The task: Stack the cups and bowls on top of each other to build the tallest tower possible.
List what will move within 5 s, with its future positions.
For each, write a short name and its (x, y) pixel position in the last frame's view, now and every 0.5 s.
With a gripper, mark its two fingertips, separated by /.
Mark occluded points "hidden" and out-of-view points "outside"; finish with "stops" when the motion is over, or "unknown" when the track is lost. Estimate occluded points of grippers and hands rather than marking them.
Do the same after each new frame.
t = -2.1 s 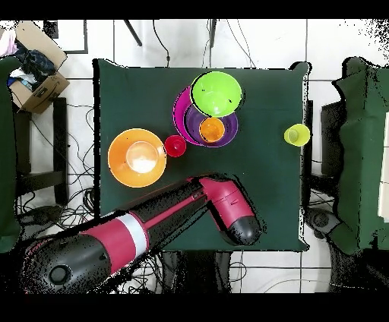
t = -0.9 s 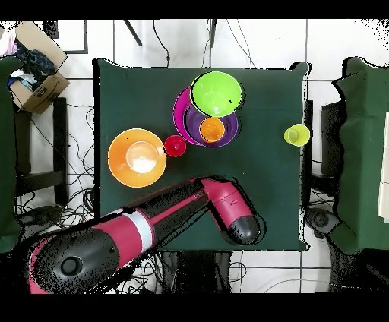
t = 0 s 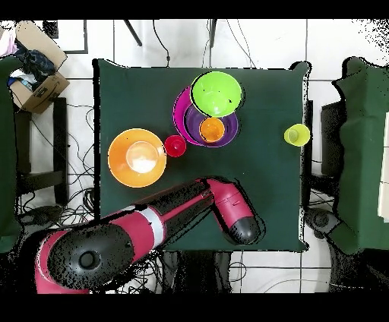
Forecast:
green cup: hidden (230, 226) hidden hidden hidden hidden hidden hidden hidden hidden (218, 126)
orange cup: (211, 129) (211, 129) (211, 129) (211, 129) (211, 129) (211, 129) hidden hidden (194, 125) stops
gripper: (230, 221)/(233, 214) (231, 217)/(231, 217) (231, 215)/(231, 215) (235, 209)/(235, 209) (232, 194)/(232, 194) (220, 169)/(220, 169) (216, 145)/(216, 145) (216, 125)/(216, 125) (219, 116)/(219, 116) (221, 115)/(221, 115) (217, 116)/(217, 116)

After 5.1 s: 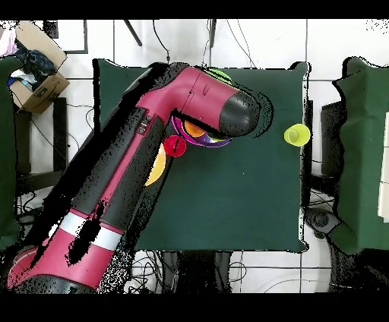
green cup: (218, 126) (211, 124) hidden hidden hidden (203, 111) (201, 122) (198, 128) (197, 129) (197, 130) (199, 133)
gripper: (217, 116)/(217, 116) (207, 114)/(207, 114) (198, 93)/(198, 93) (193, 86)/(193, 86) (194, 87)/(194, 87) (200, 98)/(200, 98) (201, 109)/(201, 109) (200, 116)/(200, 116) (199, 117)/(199, 117) (199, 118)/(199, 118) (201, 121)/(201, 121)

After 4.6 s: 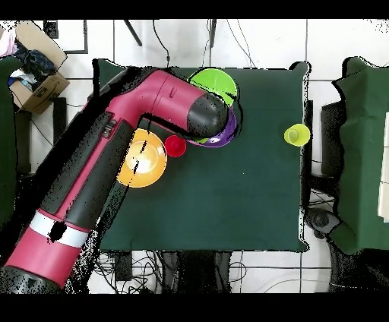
green cup: (198, 131) (200, 134) hidden hidden hidden hidden (190, 127) stops
gripper: (200, 119)/(200, 119) (202, 122)/(202, 122) (197, 121)/(197, 121) (193, 125)/(193, 115) (193, 127)/(193, 113) (193, 133)/(193, 119) (170, 158)/(169, 142) (153, 169)/(153, 154) (159, 169)/(159, 154) (158, 173)/(159, 160) (154, 170)/(155, 157)

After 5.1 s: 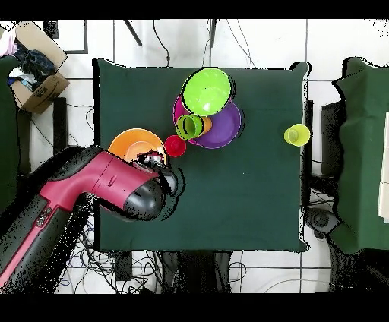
gripper: (152, 167)/(152, 154) (154, 165)/(155, 152) (157, 167)/(158, 155) (156, 165)/(157, 153) (153, 163)/(152, 151) (152, 162)/(150, 150) (153, 162)/(151, 151) (158, 165)/(157, 154) (160, 166)/(159, 155) (155, 161)/(154, 150) (156, 162)/(154, 151)

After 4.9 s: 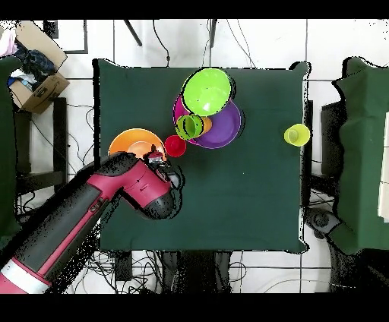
gripper: (155, 161)/(154, 151) (158, 168)/(154, 158) (159, 172)/(155, 162) (166, 176)/(161, 166) (167, 178)/(163, 168) (163, 176)/(160, 166) (161, 175)/(157, 164) (162, 175)/(158, 164) (161, 174)/(158, 163) (159, 169)/(156, 160) (154, 163)/(153, 163)

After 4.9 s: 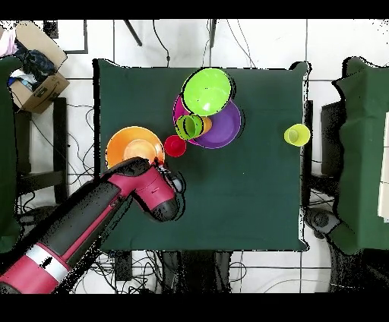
orange bowl: (135, 155) (135, 146) (139, 148) (135, 156) (127, 160) (122, 156) (141, 138) (175, 114) (196, 102) (205, 98) (213, 106)
red cup: (175, 146) (176, 146) (181, 150) (176, 154) (174, 156) (175, 156) hidden hidden (175, 156) (175, 156) hidden
gripper: (159, 169)/(156, 162) (152, 163)/(152, 163) (151, 171)/(151, 171) (145, 182)/(145, 182) (135, 188)/(135, 188) (132, 186)/(132, 186) (153, 165)/(153, 165) (190, 147)/(190, 147) (219, 130)/(219, 130) (225, 127)/(225, 127) (227, 137)/(227, 137)

